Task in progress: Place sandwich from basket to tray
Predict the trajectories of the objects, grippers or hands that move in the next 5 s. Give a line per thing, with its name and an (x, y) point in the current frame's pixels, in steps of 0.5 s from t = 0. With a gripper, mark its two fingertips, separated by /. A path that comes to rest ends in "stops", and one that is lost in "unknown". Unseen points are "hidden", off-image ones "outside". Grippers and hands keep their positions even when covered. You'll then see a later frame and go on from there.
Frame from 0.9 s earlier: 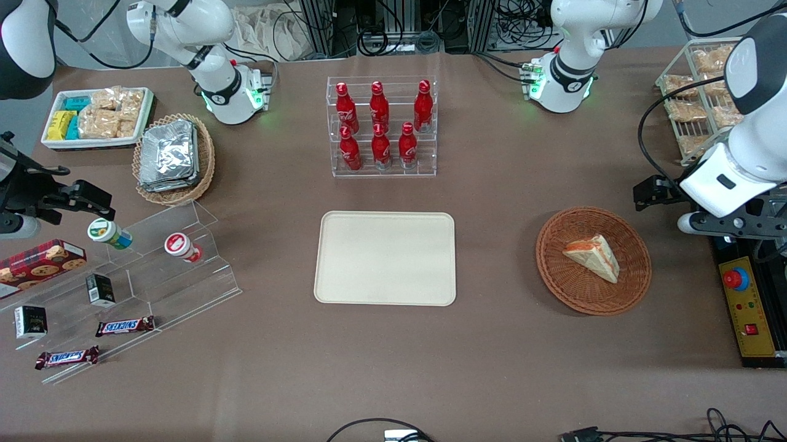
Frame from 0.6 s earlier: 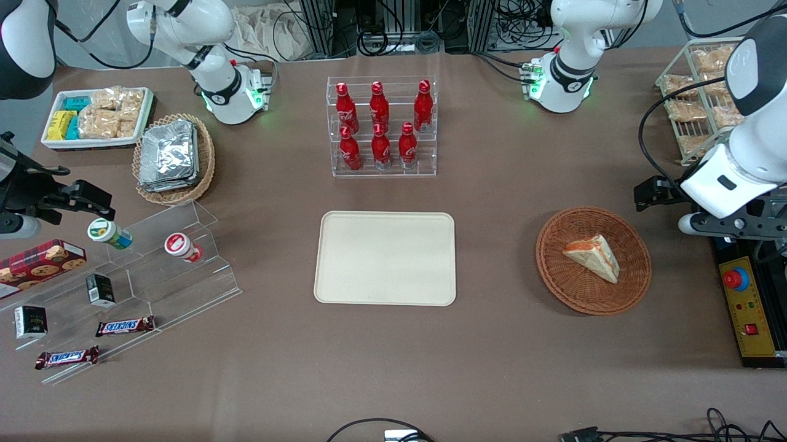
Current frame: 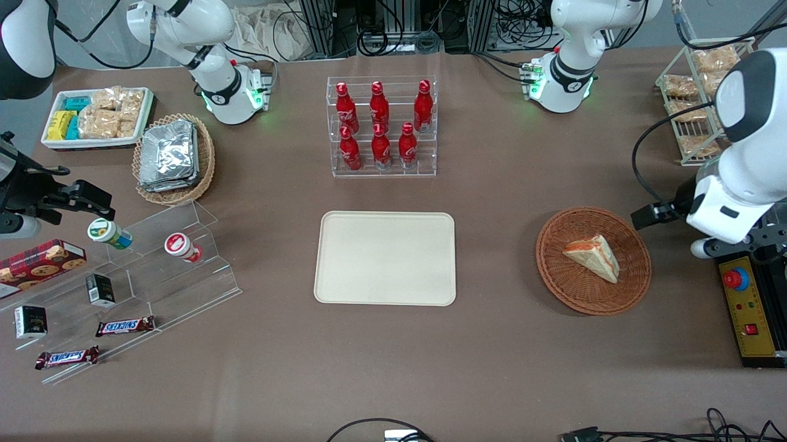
wrapped triangular sandwich: (594, 257) (594, 257) (594, 257) (594, 257) (594, 257) (596, 257) (612, 255) (640, 243) (578, 242) hidden hidden
gripper: (638, 224)/(683, 214) (624, 253)/(648, 223) (602, 263)/(618, 233) (592, 259)/(607, 230) (590, 261)/(601, 238) (594, 257)/(599, 246) (612, 252)/(616, 245) (644, 238)/(651, 231) (569, 226)/(578, 224) (481, 230)/(490, 229) (441, 241)/(449, 241)

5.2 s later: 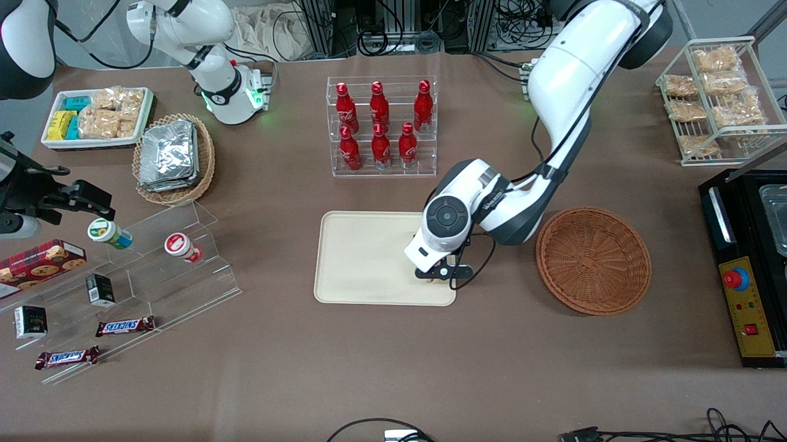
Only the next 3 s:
gripper: (438, 246)/(445, 246) (435, 251)/(442, 251) (424, 252)/(453, 251) (421, 254)/(454, 253) (438, 259)/(477, 252) (485, 247)/(527, 235) (538, 223)/(582, 214)

